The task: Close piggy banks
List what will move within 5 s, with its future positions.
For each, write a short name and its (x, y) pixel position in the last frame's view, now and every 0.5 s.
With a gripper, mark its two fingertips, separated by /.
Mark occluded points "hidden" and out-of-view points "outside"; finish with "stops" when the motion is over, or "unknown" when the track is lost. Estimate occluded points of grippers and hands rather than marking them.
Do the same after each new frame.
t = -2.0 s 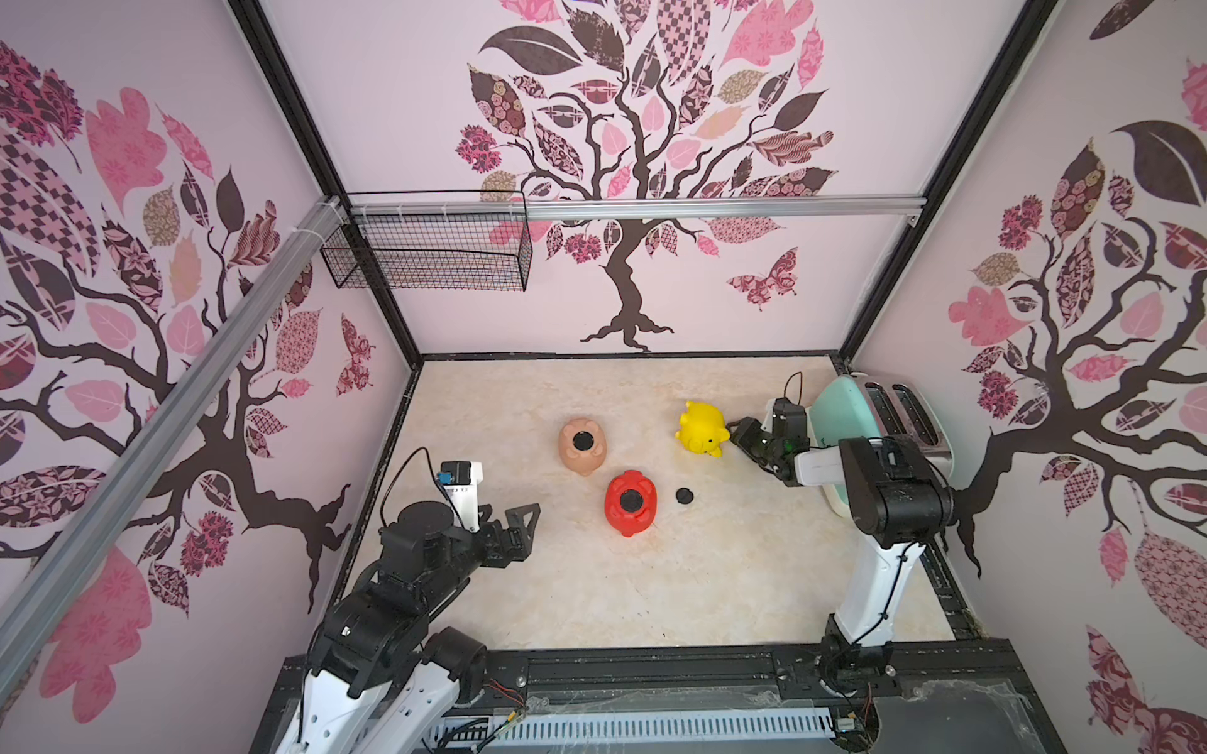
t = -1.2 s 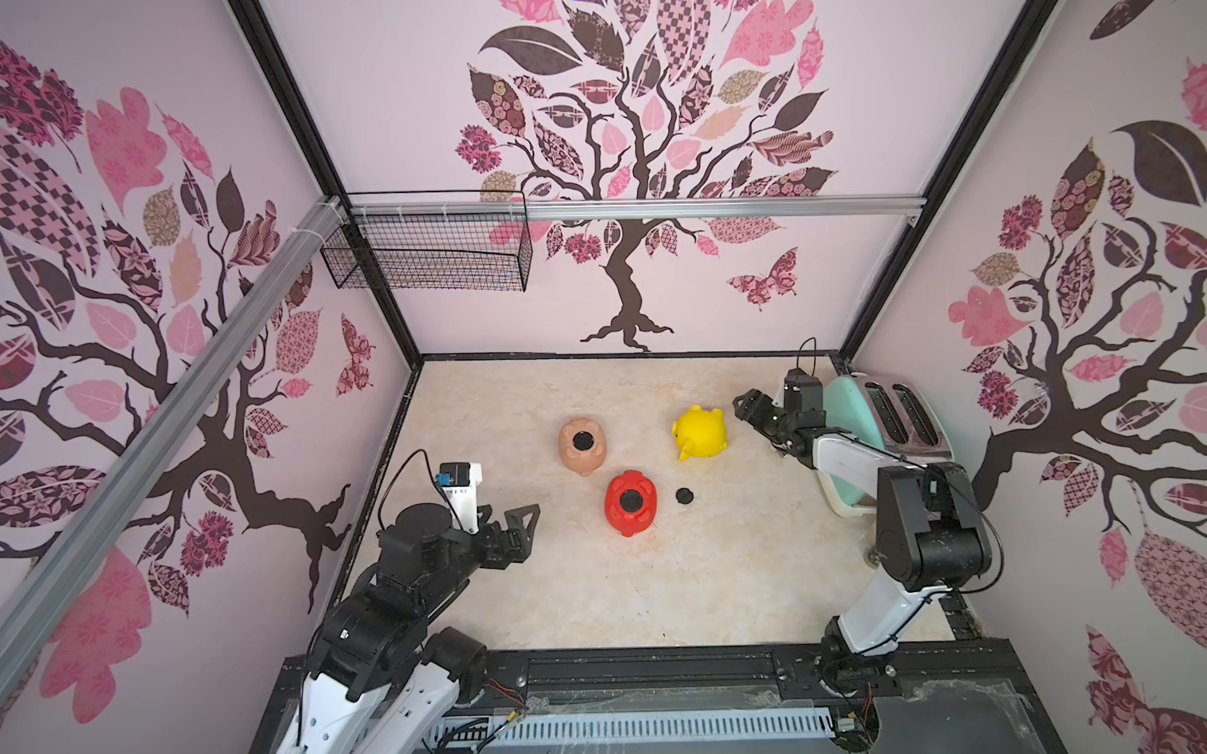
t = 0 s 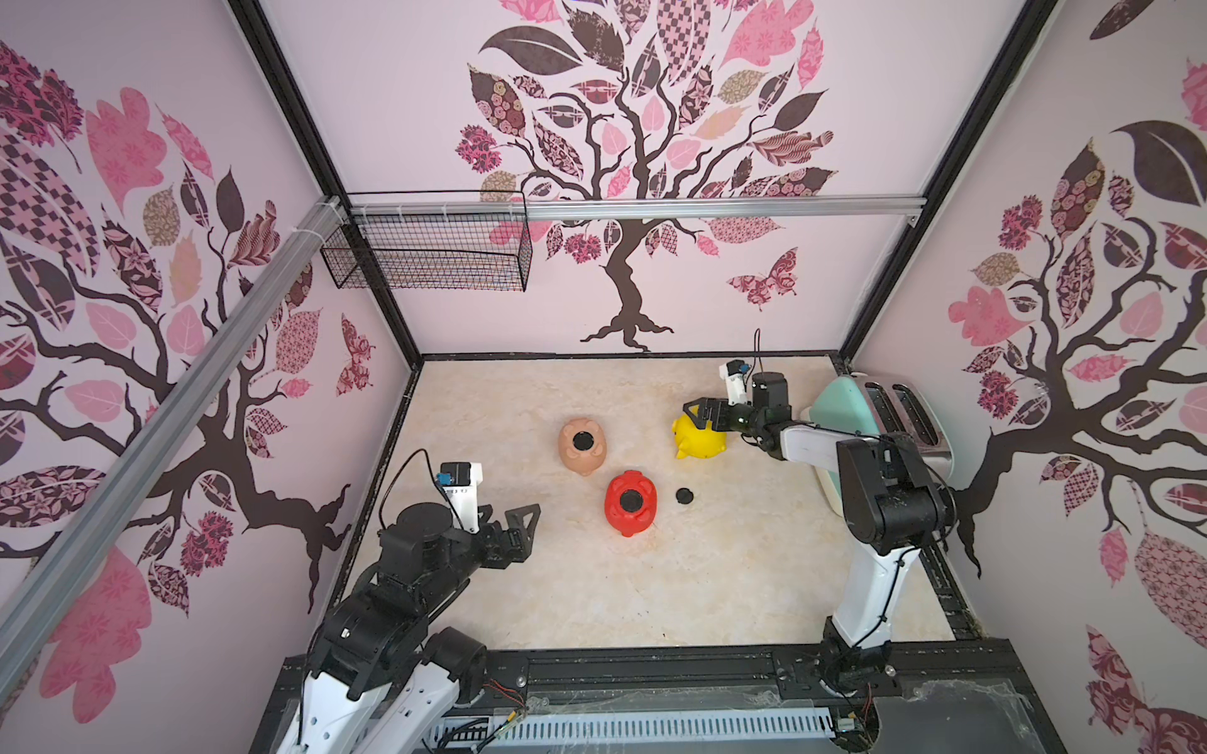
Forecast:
robot's right gripper: (684, 406)/(712, 406) (684, 414)/(710, 413) (696, 412)/(724, 422) (698, 406)/(729, 412) (692, 423)/(723, 425) (692, 422)/(719, 424) (693, 413)/(715, 415) (687, 402)/(707, 403) (675, 401)/(696, 399) (665, 407)/(688, 402) (660, 413)/(683, 407)

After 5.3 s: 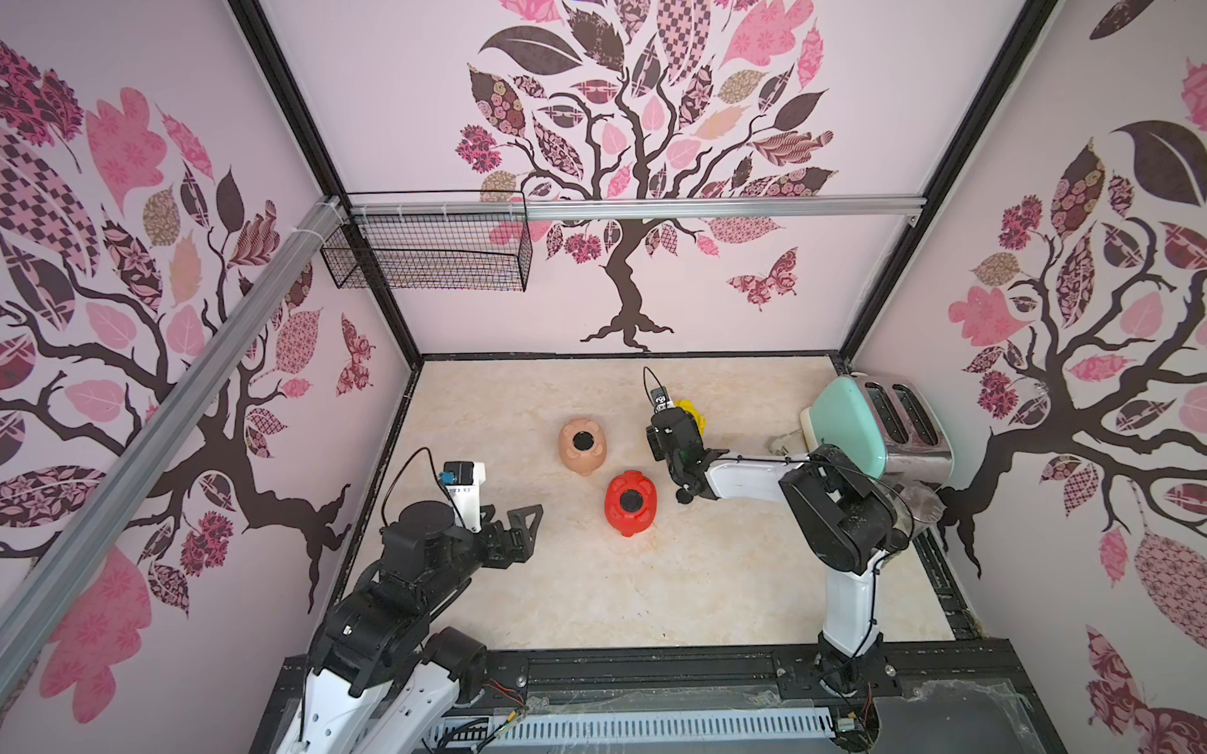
robot's right gripper: (657, 425)/(680, 417) (654, 431)/(680, 421) (645, 413)/(685, 396) (653, 401)/(690, 387) (655, 408)/(690, 395) (653, 414)/(687, 400) (654, 411)/(690, 400) (668, 414)/(707, 409) (677, 420)/(716, 422) stops

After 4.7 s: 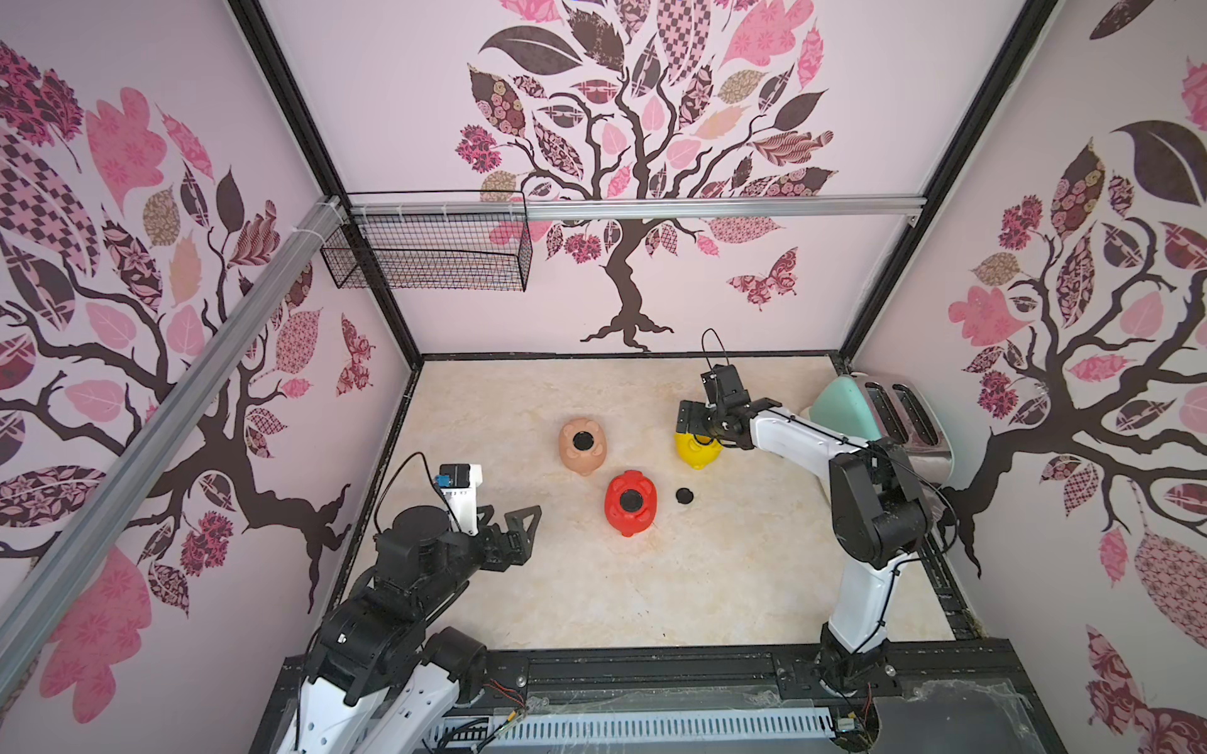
robot's right gripper: (679, 419)/(717, 425) (675, 418)/(715, 425) (675, 421)/(715, 426) (673, 418)/(714, 422) (678, 401)/(720, 404) (702, 417)/(744, 419) (703, 494)/(719, 496) (684, 503)/(695, 506) (679, 500)/(690, 506) (679, 500)/(691, 507) (673, 489)/(686, 497)

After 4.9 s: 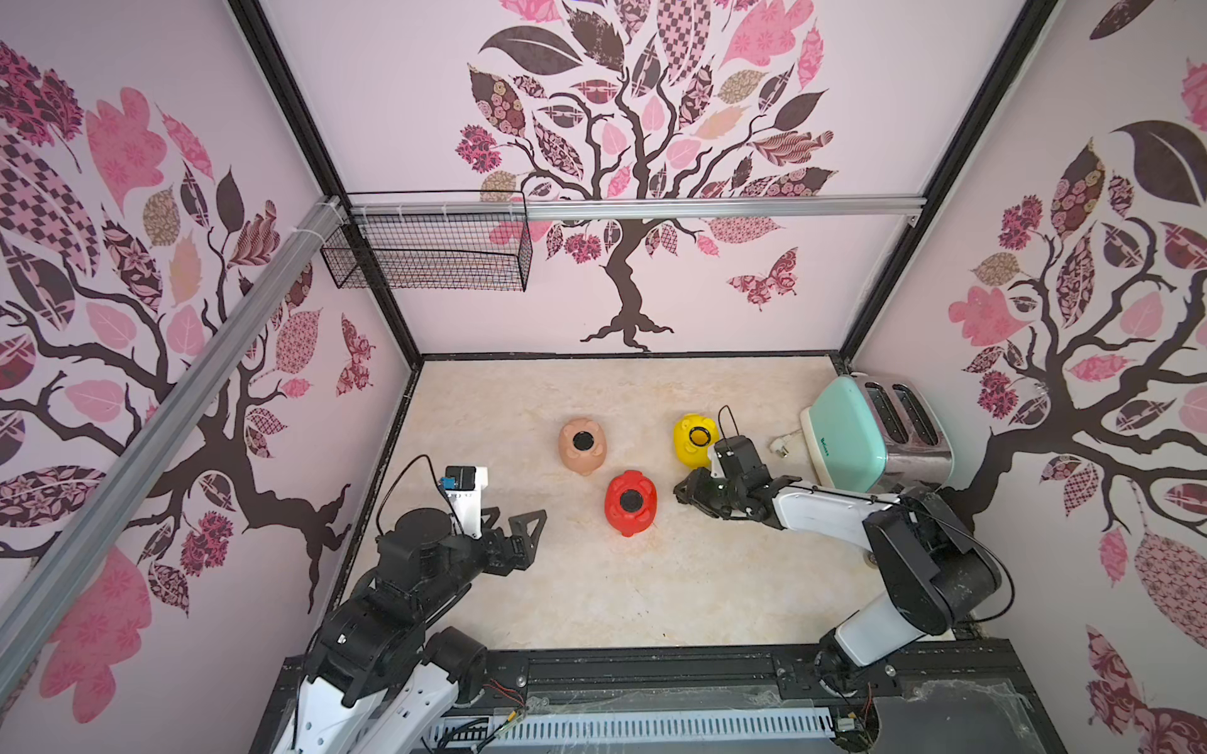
black round plug: (685, 496) (685, 496) (685, 498) (699, 514) (719, 536) (733, 550) stops
robot's right gripper: (674, 490)/(687, 498) (672, 491)/(686, 500) (674, 490)/(687, 499) (679, 497)/(694, 505) (705, 530)/(722, 537) (725, 546)/(741, 551) stops

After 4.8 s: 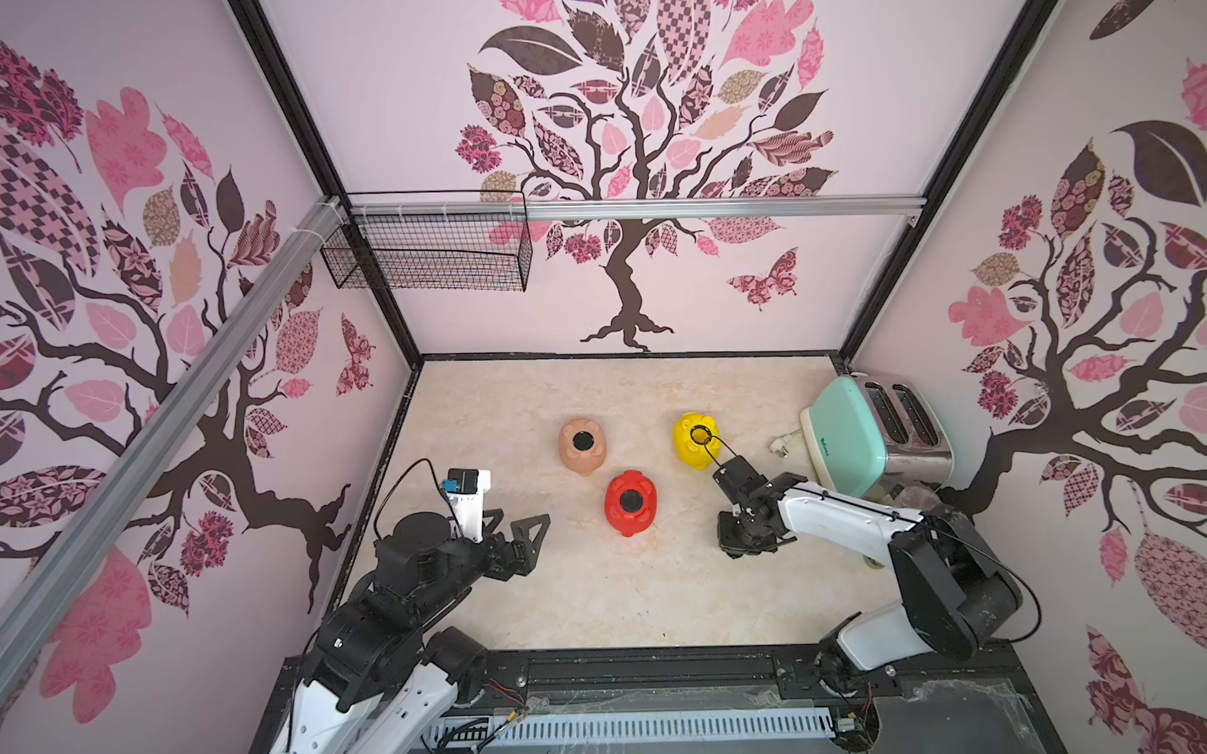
black round plug: (736, 550) (737, 547) (737, 543) (736, 537) (736, 537) hidden hidden hidden hidden hidden (717, 435)
robot's left gripper: (504, 513)/(548, 519) (504, 513)/(548, 519) (504, 513)/(548, 519) (504, 513)/(549, 519) (505, 513)/(549, 519) (501, 513)/(546, 519) (522, 495)/(565, 497) (578, 430)/(617, 427) (631, 396)/(660, 391) (642, 413)/(666, 407) (647, 411)/(668, 405)
robot's right gripper: (731, 547)/(737, 547) (736, 544)/(737, 544) (737, 540)/(737, 540) (734, 534)/(735, 534) (734, 534)/(734, 534) (731, 524)/(732, 524) (729, 500)/(730, 500) (733, 473)/(734, 473) (728, 447)/(729, 447) (714, 427)/(714, 427) (709, 419)/(709, 418)

